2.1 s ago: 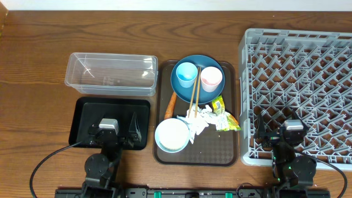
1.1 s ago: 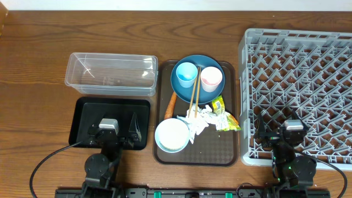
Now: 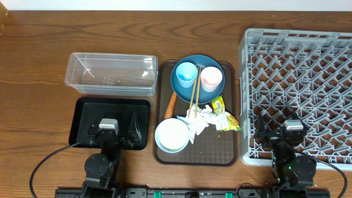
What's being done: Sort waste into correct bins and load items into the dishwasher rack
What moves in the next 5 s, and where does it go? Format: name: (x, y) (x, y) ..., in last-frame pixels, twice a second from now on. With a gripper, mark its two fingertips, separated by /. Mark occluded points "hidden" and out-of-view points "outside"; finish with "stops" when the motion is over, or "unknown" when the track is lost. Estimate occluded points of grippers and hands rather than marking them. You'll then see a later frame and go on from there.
robot's left gripper: (105, 112)/(134, 114) (105, 112)/(134, 114) (125, 115)/(148, 120) (118, 113)/(146, 116) (141, 85)/(169, 89) (188, 98)/(200, 101) (201, 112)/(202, 112) (204, 115)/(205, 115) (196, 112)/(197, 113) (190, 108)/(191, 108) (195, 105)/(205, 107)

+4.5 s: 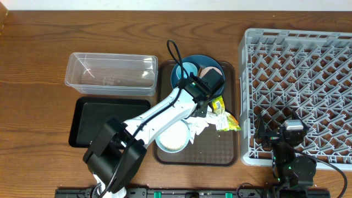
small crumpled white napkin: (210, 115) (210, 115) (210, 115) (210, 115) (213, 115) (212, 106) (184, 80) (145, 56) hidden hidden hidden
robot's left gripper: (189, 108)/(190, 108) (196, 106)/(207, 108) (204, 112)/(220, 115) (202, 114)/(217, 116) (209, 114)/(210, 114) (212, 108)/(212, 108) (178, 74)/(179, 73) (121, 56)/(122, 55) (107, 67)/(118, 62) (115, 75)/(132, 69) (168, 111)/(185, 115)

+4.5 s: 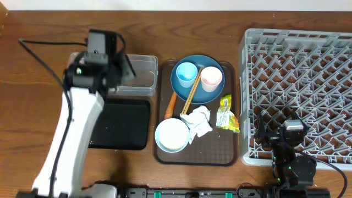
large crumpled white napkin: (197, 123) (197, 123) (197, 123) (197, 123) (197, 123) (198, 122) (198, 122) (199, 122) hidden hidden (191, 76)
robot's left gripper: (115, 75)/(132, 69) (168, 111)/(185, 115) (189, 113)/(206, 119) (189, 113)/(208, 121) (190, 115)/(207, 123) (190, 117)/(205, 124) (198, 121)/(209, 127) (198, 121)/(209, 127) (201, 127)/(201, 127) (207, 117)/(207, 117) (185, 81)/(186, 81)

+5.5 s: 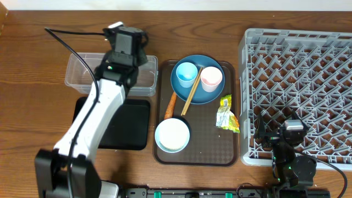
yellow-green snack wrapper: (227, 115) (227, 115) (227, 115) (227, 115) (227, 115) (227, 115) hidden hidden hidden hidden (217, 85)
robot's left gripper: (126, 49)/(126, 49) (125, 61)/(126, 61) (118, 64)/(131, 59) (126, 60)/(141, 57) (185, 93)/(199, 95) (212, 110)/(228, 113) (219, 109)/(236, 112) (223, 112)/(240, 115) (220, 115)/(237, 118) (225, 117)/(229, 118) (225, 107)/(225, 107)

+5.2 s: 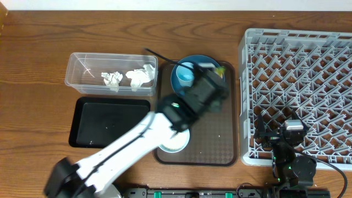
yellow-green snack wrapper: (217, 85) (134, 47) (114, 62) (114, 68) stops
robot's left gripper: (210, 89)/(211, 89) (131, 55)/(131, 55) (111, 65)/(116, 62) (103, 66)/(116, 57) (128, 86)/(133, 83) (157, 115)/(160, 115) (175, 129)/(178, 129) (186, 132)/(193, 133) (184, 131)/(193, 131) (186, 131)/(194, 131) (183, 135)/(191, 135)

